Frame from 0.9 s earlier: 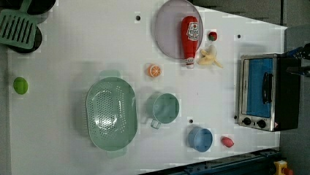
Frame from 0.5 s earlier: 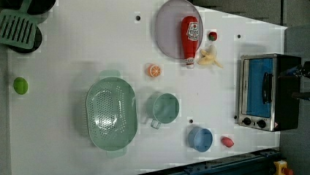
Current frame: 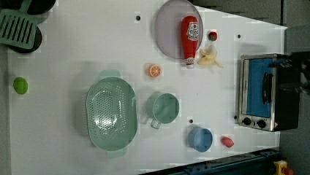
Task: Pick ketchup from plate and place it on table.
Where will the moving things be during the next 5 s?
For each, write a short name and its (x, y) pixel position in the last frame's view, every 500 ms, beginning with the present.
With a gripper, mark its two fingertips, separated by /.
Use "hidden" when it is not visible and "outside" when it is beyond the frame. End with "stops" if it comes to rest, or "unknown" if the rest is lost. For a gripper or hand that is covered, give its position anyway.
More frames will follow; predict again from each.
red ketchup bottle: (190, 40) (190, 40) (190, 40) (190, 40) (190, 40) (188, 37) (201, 42) (226, 51) (251, 61) (246, 71) (227, 81)
black robot gripper: (269, 65)/(279, 87) (238, 60)/(251, 74) (207, 55)/(222, 62) (190, 44)/(206, 49) (180, 46)/(196, 48) (178, 42)/(193, 44) (191, 44)/(206, 47) (216, 52)/(232, 56) (240, 59)/(257, 65) (239, 67)/(255, 74) (226, 74)/(241, 83)

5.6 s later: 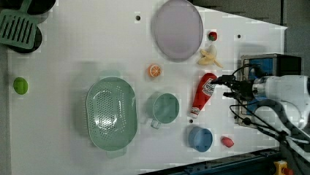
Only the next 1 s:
black robot gripper: (211, 82)/(223, 94) (255, 63)/(267, 81) (290, 66)/(302, 86)

